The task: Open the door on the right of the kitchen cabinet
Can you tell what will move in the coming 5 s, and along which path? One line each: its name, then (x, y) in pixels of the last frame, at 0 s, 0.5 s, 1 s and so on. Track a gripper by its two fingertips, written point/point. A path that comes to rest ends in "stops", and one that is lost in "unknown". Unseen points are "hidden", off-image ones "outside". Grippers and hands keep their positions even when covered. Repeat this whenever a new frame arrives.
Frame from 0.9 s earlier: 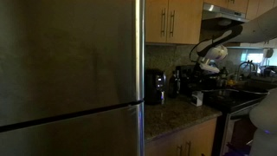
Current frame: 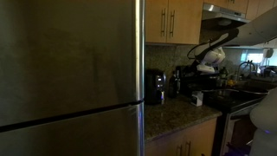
gripper: (193, 77)/(184, 76) (185, 70)/(178, 70) (185, 62)/(178, 62) (203, 38)/(196, 37) (208, 27)/(201, 23) (193, 32)/(185, 31) (187, 27)/(178, 26) (188, 17)/(179, 15) (183, 22)/(174, 20) (177, 29)/(168, 28) (180, 26)/(172, 25)

